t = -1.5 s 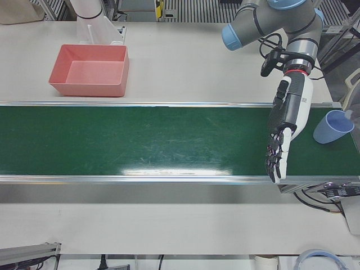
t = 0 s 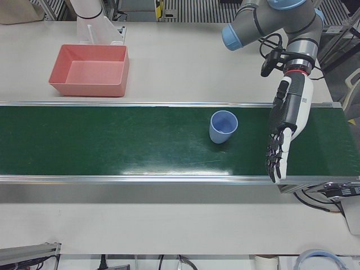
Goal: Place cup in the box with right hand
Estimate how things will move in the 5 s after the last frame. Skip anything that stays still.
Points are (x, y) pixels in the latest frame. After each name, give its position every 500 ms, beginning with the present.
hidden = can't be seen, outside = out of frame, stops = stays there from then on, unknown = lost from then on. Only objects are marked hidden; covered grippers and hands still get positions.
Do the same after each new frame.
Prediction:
blue plastic cup: (223, 127) (179, 126) (136, 126) (98, 126) (64, 126) (34, 126) (4, 127) hidden hidden hidden hidden

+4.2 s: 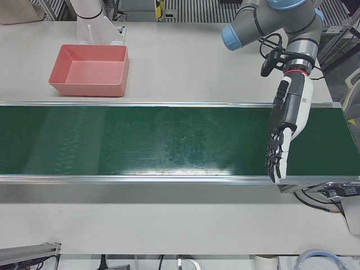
blue plastic cup: hidden hidden hidden hidden hidden hidden (39, 21) (53, 45) (70, 73) (67, 75) (65, 76)

